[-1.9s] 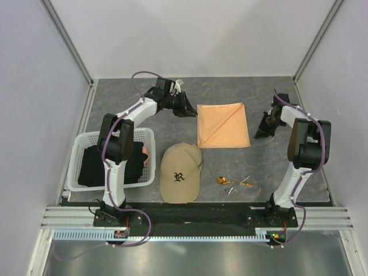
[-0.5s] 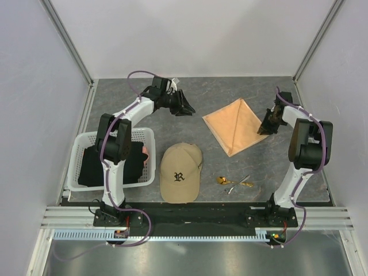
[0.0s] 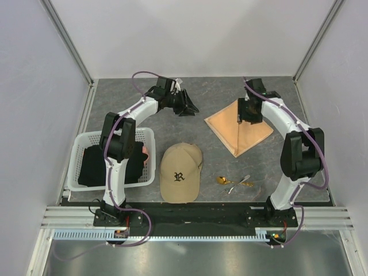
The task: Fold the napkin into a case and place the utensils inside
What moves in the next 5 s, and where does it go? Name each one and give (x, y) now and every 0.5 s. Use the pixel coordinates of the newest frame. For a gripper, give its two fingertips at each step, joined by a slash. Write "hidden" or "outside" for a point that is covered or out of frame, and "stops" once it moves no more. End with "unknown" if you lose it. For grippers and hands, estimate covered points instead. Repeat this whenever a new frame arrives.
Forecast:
peach cloth napkin: (239, 127) (239, 127) (239, 127) (239, 127) (239, 127) (238, 127) (234, 128) (231, 131) (229, 132) stops
robot's left gripper: (195, 114)/(198, 112) (194, 118)/(198, 116) (194, 118)/(197, 116) (194, 120)/(196, 117) (193, 119)/(196, 117) (190, 120)/(195, 115) (193, 121)/(201, 115) (197, 126)/(205, 120) (198, 125)/(204, 121) (201, 123)/(204, 121) (202, 122)/(202, 122)
robot's right gripper: (240, 123)/(251, 123) (218, 136)/(229, 132) (221, 149)/(230, 146) (224, 148)/(232, 145) (225, 146)/(231, 144) (226, 147)/(228, 146) (221, 146)/(221, 146) (213, 145)/(213, 145) (210, 144)/(210, 144) stops

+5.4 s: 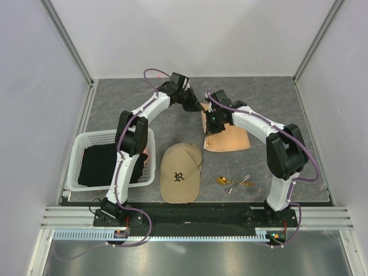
peach cloth napkin: (225, 128) (183, 100) (157, 85) (144, 97) (151, 107) (167, 114) (183, 120) (183, 113) (152, 95) (166, 105) (184, 117)
robot's left gripper: (203, 110)/(203, 110) (183, 68)/(183, 68) (162, 54)/(162, 54) (149, 64)/(149, 64) (153, 72)/(153, 72) (186, 94)/(186, 94) (205, 99)/(205, 99) (206, 92)/(206, 92) (147, 58)/(147, 58) (193, 91)/(193, 91) (202, 105)/(209, 103)
robot's right gripper: (206, 135)/(206, 135) (174, 99)/(174, 99) (149, 87)/(149, 87) (140, 96)/(140, 96) (145, 107)/(145, 107) (176, 121)/(176, 121) (200, 127)/(200, 127) (196, 116)/(196, 116) (145, 92)/(145, 92) (181, 117)/(181, 117) (198, 132)/(198, 132)

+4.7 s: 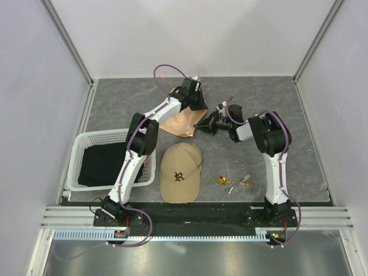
peach cloth napkin: (182, 114) (185, 119) (192, 121) (197, 121) (204, 122) (216, 123) (227, 125) (233, 127) (233, 130) stops
robot's left gripper: (206, 107)/(206, 107) (199, 99)/(212, 95) (180, 89)/(192, 83) (183, 102)/(195, 96) (179, 104)/(190, 97) (182, 111)/(191, 104) (186, 109)/(194, 103) stops
robot's right gripper: (194, 128)/(194, 128) (204, 136)/(204, 136) (220, 126)/(224, 129) (215, 133)/(225, 137) (230, 132)/(230, 132) (244, 136)/(244, 136) (262, 130)/(273, 133) (220, 125)/(220, 125) (211, 141)/(211, 141) (215, 147)/(220, 146) (214, 155)/(222, 152)

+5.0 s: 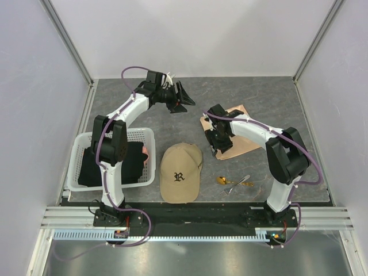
peach cloth napkin: (233, 132) (233, 132) (230, 136) (227, 140) (227, 140) (228, 139) (232, 137) (235, 135) (235, 135) stops
robot's left gripper: (187, 110)/(195, 104) (186, 112)/(193, 106) (184, 116)/(192, 108) (188, 120)/(197, 112) (188, 122)/(197, 115) (186, 122)/(195, 114) (187, 122)/(195, 114) (187, 120)/(196, 112) (188, 119)/(196, 112) stops
robot's right gripper: (214, 155)/(221, 152) (217, 160)/(224, 157) (221, 158)/(221, 158) (211, 157)/(211, 157) (210, 160)/(213, 160) (210, 151)/(214, 150) (229, 146)/(229, 146) (217, 148)/(225, 146) (214, 152)/(223, 149) (218, 157)/(223, 155) (217, 155)/(217, 155)

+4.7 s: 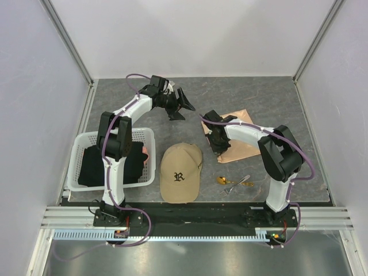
peach cloth napkin: (233, 136) (232, 136) (231, 137) (230, 137) (230, 137) (229, 137) (221, 138) (220, 139) (222, 140) stops
robot's left gripper: (185, 118)/(194, 110) (188, 120)/(198, 111) (194, 126)/(203, 118) (200, 125)/(207, 118) (202, 124)/(207, 119) (202, 123)/(202, 123) (191, 120)/(191, 120) (198, 123)/(198, 123) (202, 123)/(203, 123) (203, 120)/(214, 116) (198, 114)/(203, 112)
robot's right gripper: (219, 155)/(219, 155) (212, 152)/(212, 152) (213, 144)/(213, 144) (215, 142)/(215, 142) (215, 140)/(215, 140) (214, 142)/(214, 142) (206, 152)/(206, 152) (215, 155)/(215, 155) (219, 155)/(219, 155) (225, 159)/(225, 159) (226, 147)/(234, 149)

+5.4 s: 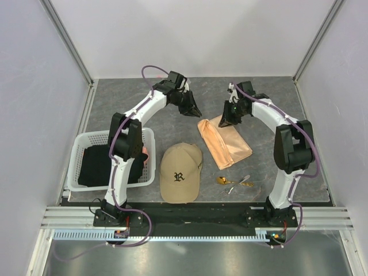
peach cloth napkin: (224, 141) (224, 141) (224, 141) (225, 141) (226, 140) (225, 140) (225, 140) (226, 137) (226, 134) stops
robot's left gripper: (200, 116)/(201, 115) (200, 122)/(200, 122) (204, 124)/(204, 123) (213, 127)/(213, 127) (207, 121)/(207, 121) (207, 119)/(207, 119) (208, 121)/(208, 121) (209, 122)/(209, 122) (210, 120)/(211, 119) (210, 128)/(210, 127) (212, 130)/(212, 129)
robot's right gripper: (219, 126)/(220, 126) (208, 126)/(208, 126) (210, 123)/(210, 123) (214, 122)/(214, 122) (214, 120)/(217, 121) (214, 120)/(217, 121) (212, 123)/(216, 124) (213, 120)/(213, 120) (213, 117)/(216, 118) (220, 133)/(226, 135) (218, 151)/(223, 154)

